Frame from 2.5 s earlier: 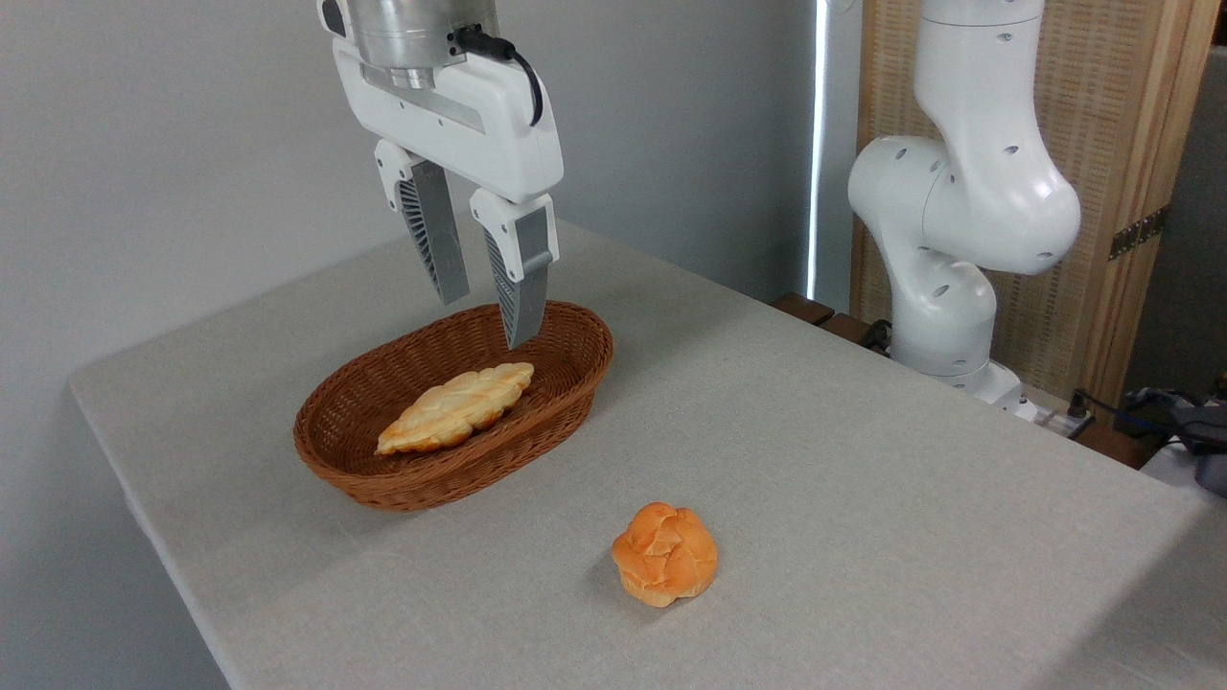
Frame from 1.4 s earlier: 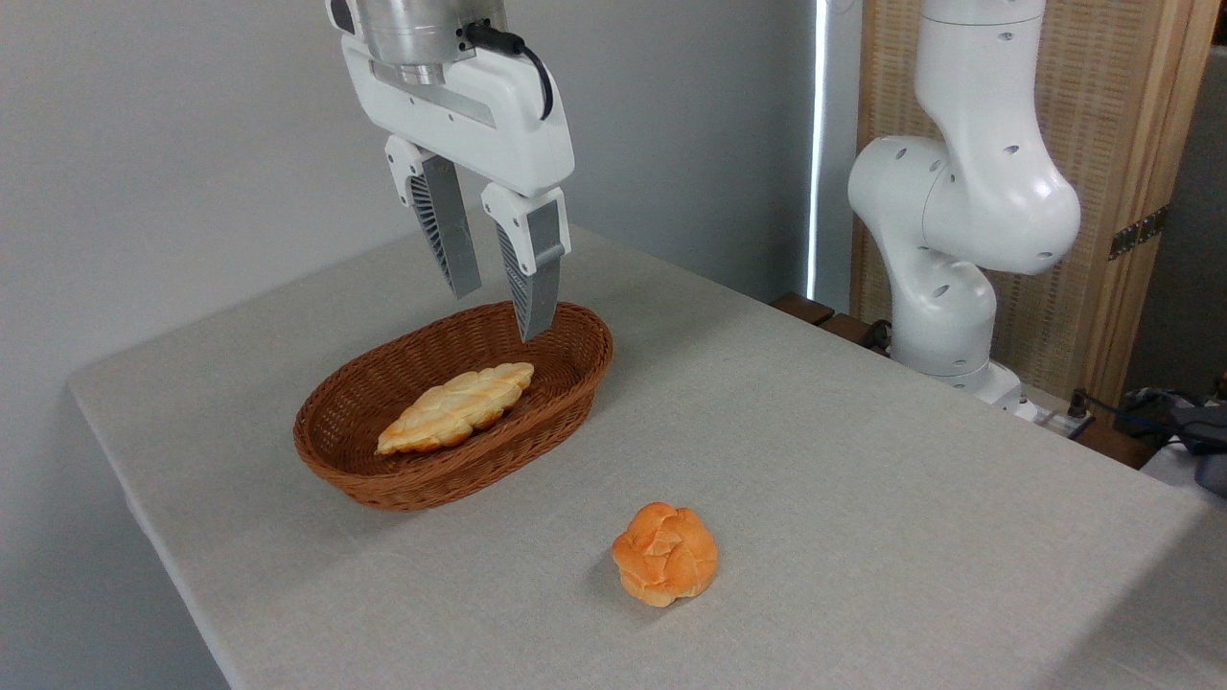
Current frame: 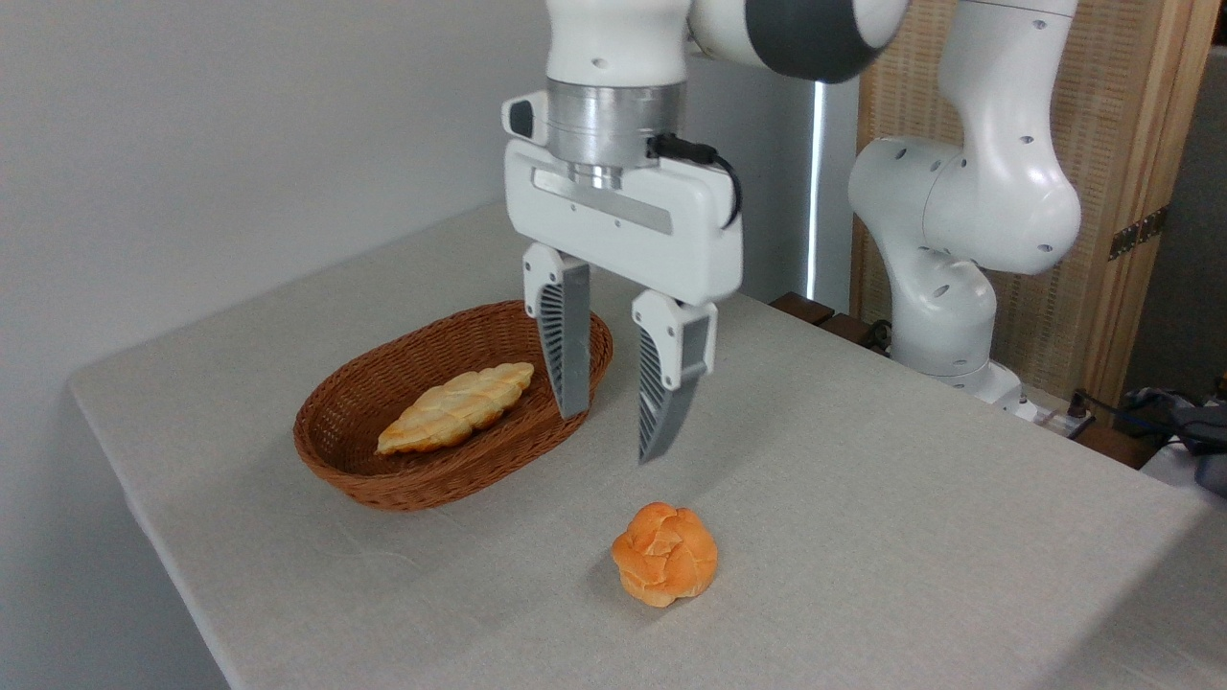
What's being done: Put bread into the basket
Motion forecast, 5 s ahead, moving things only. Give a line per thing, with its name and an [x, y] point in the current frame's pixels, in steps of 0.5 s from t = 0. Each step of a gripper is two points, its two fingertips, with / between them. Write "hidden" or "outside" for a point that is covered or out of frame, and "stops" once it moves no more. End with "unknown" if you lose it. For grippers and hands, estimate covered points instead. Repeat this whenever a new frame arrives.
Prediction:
robot gripper: [573, 414]/[650, 458] [583, 448]/[648, 498] [592, 481]/[646, 539] [596, 484]/[650, 542] [600, 487]/[654, 545] [611, 496]/[661, 554] [637, 520]/[677, 572] [653, 531]/[688, 583] [660, 537]/[696, 589] [661, 542]/[698, 593] [665, 547]/[693, 586]

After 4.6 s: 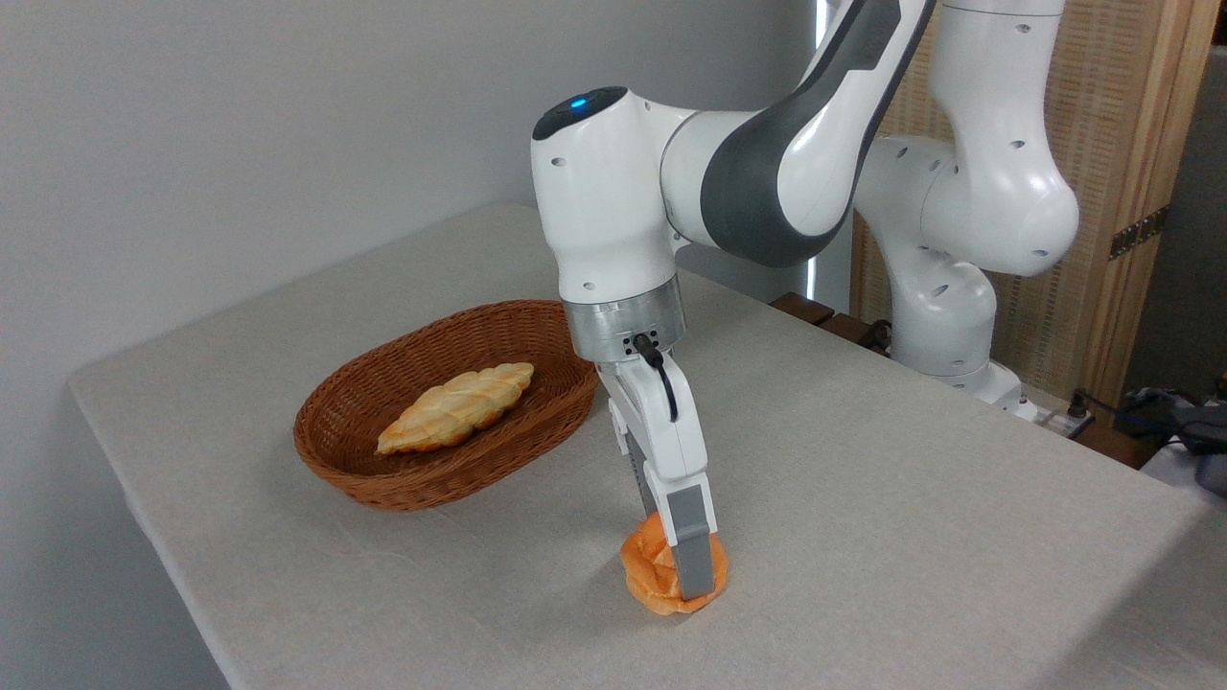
round orange bread roll: [675, 562] [671, 558] [595, 477] [525, 353] [497, 309] [487, 314] [473, 355] [487, 346] [500, 337] stops
robot gripper: [661, 542]/[698, 594] [665, 548]/[692, 585] [584, 458]/[617, 495] [508, 334]/[548, 363] [477, 294]/[522, 320] [466, 299]/[514, 328] [458, 305]/[521, 339] [471, 295]/[536, 331] [485, 286]/[551, 323] [486, 290]/[554, 326] [468, 314]/[541, 347]

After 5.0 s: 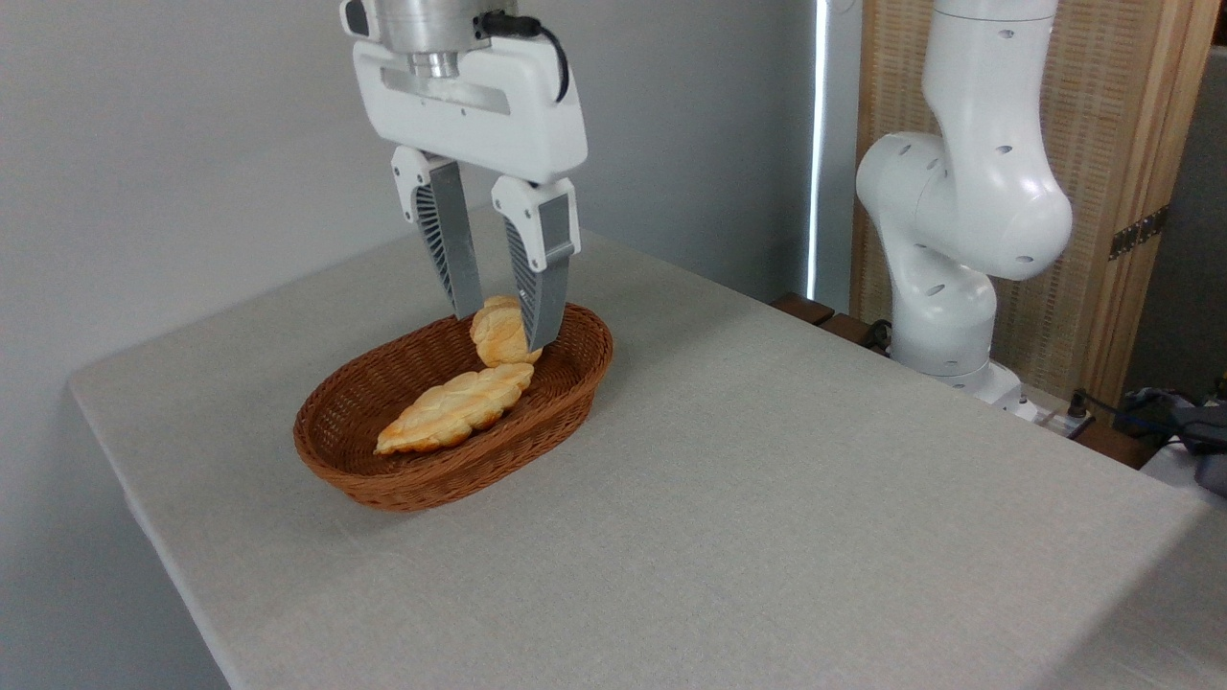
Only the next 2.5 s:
robot gripper: [468, 314]/[541, 347] [455, 315]/[526, 348] [455, 313]/[526, 345] [453, 315]/[523, 347] [453, 313]/[517, 348] [453, 310]/[512, 349]

